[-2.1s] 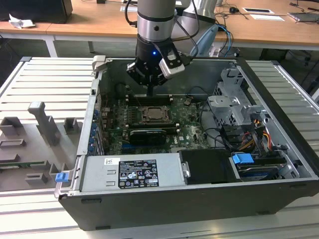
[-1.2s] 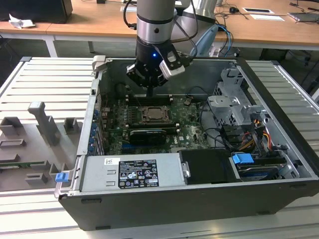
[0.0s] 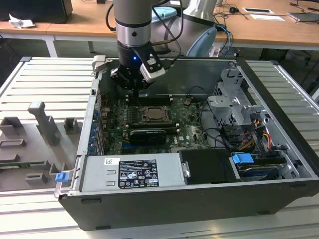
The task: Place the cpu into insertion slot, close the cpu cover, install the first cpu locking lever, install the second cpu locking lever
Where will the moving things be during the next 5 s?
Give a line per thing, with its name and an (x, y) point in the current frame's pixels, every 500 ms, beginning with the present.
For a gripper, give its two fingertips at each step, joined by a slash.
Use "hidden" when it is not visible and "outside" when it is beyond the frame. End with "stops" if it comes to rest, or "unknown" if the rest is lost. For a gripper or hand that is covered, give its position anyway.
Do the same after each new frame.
first cpu locking lever: (138, 100) (138, 100) (138, 100) (138, 100) (138, 100) (138, 100) (138, 100) (140, 100) (143, 101) (147, 101) (151, 102)
gripper: (137, 100)/(136, 100) (134, 101)/(134, 101) (130, 101)/(130, 101) (129, 101)/(128, 101) (128, 99)/(128, 99) (128, 98)/(128, 98) (129, 98)/(129, 98) (132, 98)/(131, 98) (136, 98)/(135, 98) (142, 98)/(141, 98) (147, 98)/(146, 98)

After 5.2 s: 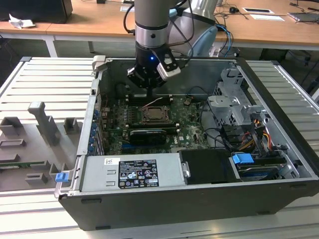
gripper: (149, 98)/(149, 98) (153, 98)/(153, 98) (153, 101)/(153, 101) (153, 102)/(153, 102) (154, 102)/(154, 102) (155, 102)/(155, 102) (156, 102)/(156, 102) stops

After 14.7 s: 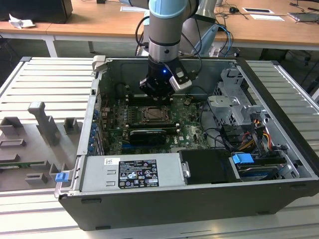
gripper: (159, 106)/(159, 106) (159, 108)/(159, 108) (159, 108)/(159, 108) (159, 104)/(159, 104) (159, 107)/(159, 107) (160, 113)/(160, 113) (161, 116)/(161, 116) (161, 118)/(161, 118) (157, 118)/(157, 118) (154, 119)/(154, 119) (153, 120)/(153, 120)

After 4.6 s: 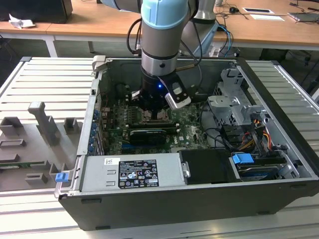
gripper: (154, 119)/(154, 119) (153, 120)/(153, 120) (149, 121)/(149, 121) (148, 122)/(148, 122) (145, 123)/(145, 123) (142, 124)/(142, 124) (142, 125)/(141, 125) (141, 124)/(141, 124) (140, 123)/(140, 123) (140, 123)/(140, 123) (140, 119)/(140, 119)

